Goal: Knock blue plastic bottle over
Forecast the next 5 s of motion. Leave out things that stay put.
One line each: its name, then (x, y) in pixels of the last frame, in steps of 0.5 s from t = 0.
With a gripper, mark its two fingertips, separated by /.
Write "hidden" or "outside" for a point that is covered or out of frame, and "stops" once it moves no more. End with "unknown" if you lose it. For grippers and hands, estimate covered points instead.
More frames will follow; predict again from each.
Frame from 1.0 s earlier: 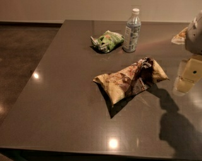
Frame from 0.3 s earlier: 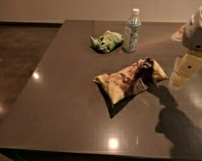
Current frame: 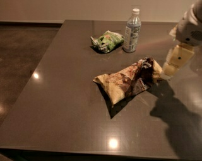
clear plastic bottle with blue label: (132, 32) (132, 32) (132, 32) (132, 32) (132, 32) (132, 32) (133, 31) (135, 29) (136, 26) (139, 33) (141, 40)
robot gripper: (164, 77)/(170, 35) (153, 59)/(161, 34) (141, 42)/(149, 30) (132, 39)/(142, 25) (127, 36)/(137, 23) (126, 34)/(134, 22) (127, 31)/(132, 24) (128, 28)/(133, 22) (129, 26)/(134, 20) (131, 34)/(135, 27) (132, 42)/(136, 34)

